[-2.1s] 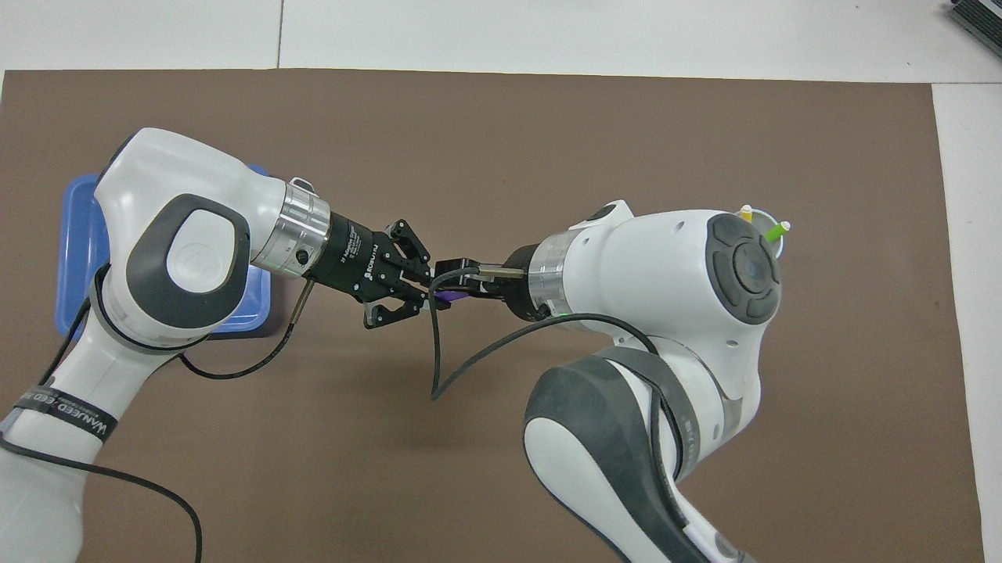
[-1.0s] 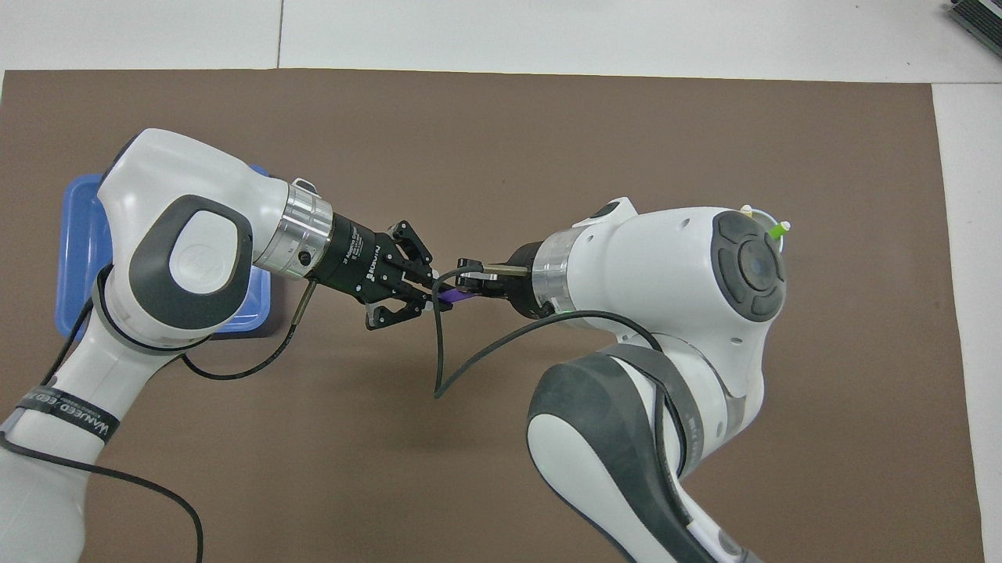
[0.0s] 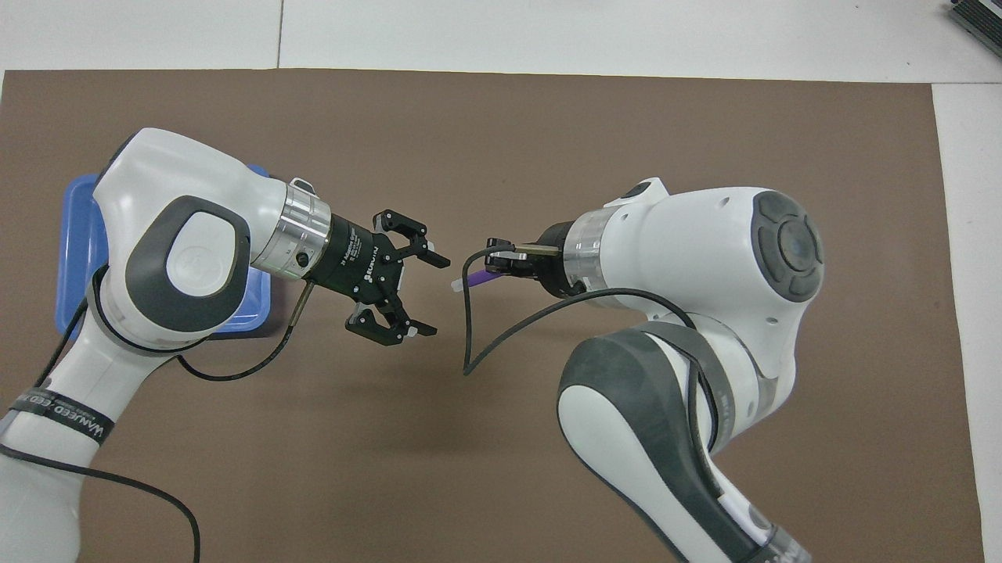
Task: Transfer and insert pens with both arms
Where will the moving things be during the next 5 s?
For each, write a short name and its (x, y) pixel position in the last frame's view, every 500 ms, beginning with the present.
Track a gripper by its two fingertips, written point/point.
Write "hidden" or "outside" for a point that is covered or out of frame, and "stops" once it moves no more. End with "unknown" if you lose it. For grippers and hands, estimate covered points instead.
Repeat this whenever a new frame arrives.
purple pen: (478, 278) (570, 250) (703, 242) (786, 248) (783, 251) (787, 256) (796, 264) (785, 241) (763, 246) (754, 252) (753, 252)
robot's left gripper: (443, 266)/(432, 326) (398, 270)/(366, 333) (299, 265)/(238, 307) (227, 265)/(151, 282) (173, 275)/(92, 280) (93, 285)/(14, 264) (97, 281)/(18, 257) (77, 256)/outside (79, 249)/outside stops
robot's right gripper: (504, 266)/(491, 264) (592, 234)/(579, 235) (734, 222)/(722, 227) (805, 234)/(793, 239) (802, 230)/(790, 236) (802, 240)/(790, 245) (827, 245)/(813, 250) (808, 220)/(795, 225) (781, 227)/(768, 231) (790, 228)/(757, 239) (841, 230)/(776, 251)

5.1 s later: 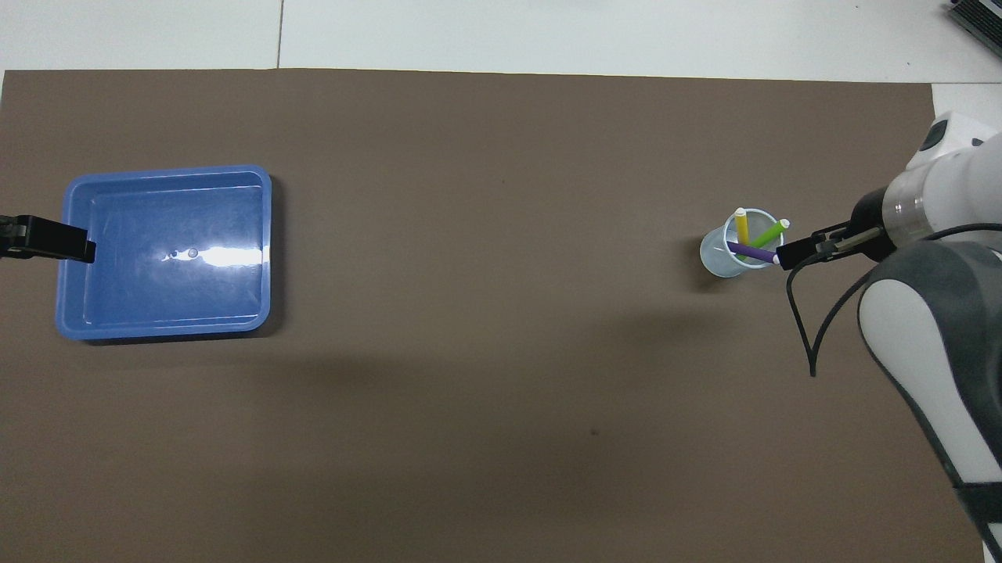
robot's right gripper: (849, 237)/(782, 257) (883, 274)/(810, 295) (881, 276)/(808, 297) (882, 285)/(807, 297) stops

